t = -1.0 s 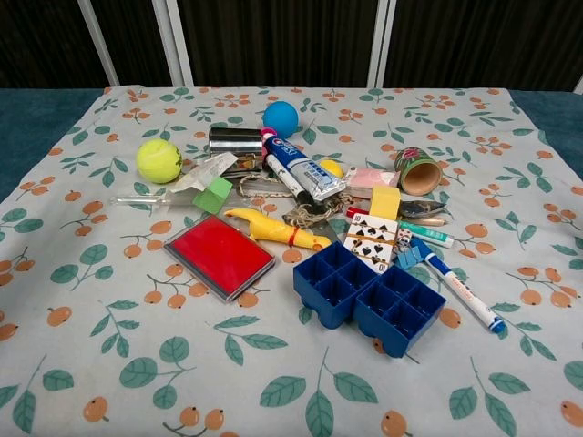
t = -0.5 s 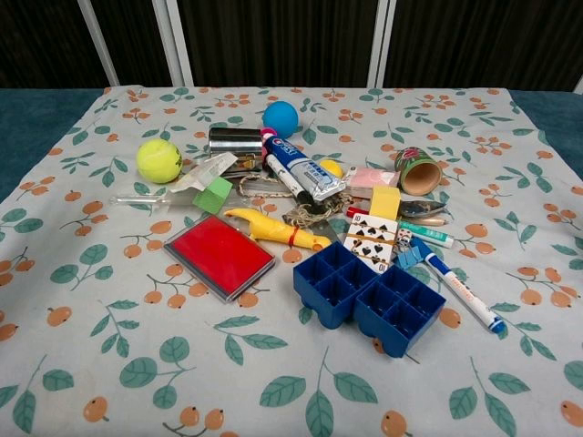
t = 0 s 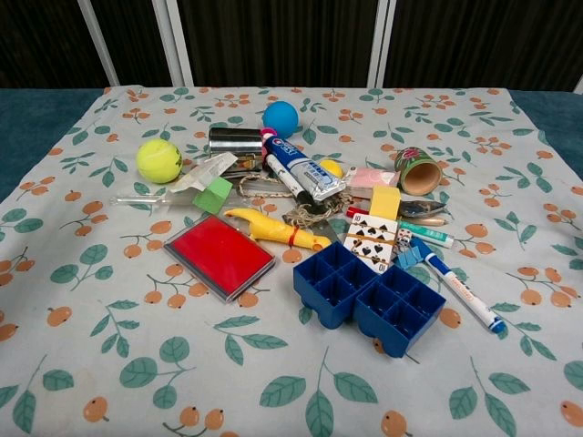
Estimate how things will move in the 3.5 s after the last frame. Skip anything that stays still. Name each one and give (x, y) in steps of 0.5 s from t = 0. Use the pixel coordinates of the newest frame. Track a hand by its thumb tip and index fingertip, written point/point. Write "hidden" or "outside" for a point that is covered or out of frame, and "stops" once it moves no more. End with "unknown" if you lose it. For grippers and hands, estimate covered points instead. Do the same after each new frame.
yellow block: (384, 203) (384, 203) (384, 203) (384, 203) (384, 203) (387, 207) (386, 198) (396, 137)
robot hand: outside outside (469, 169)/(440, 115) (385, 204)/(376, 169) (382, 212)/(380, 181) (382, 217)/(384, 187) (378, 206)/(384, 178) (389, 139)/(402, 116)

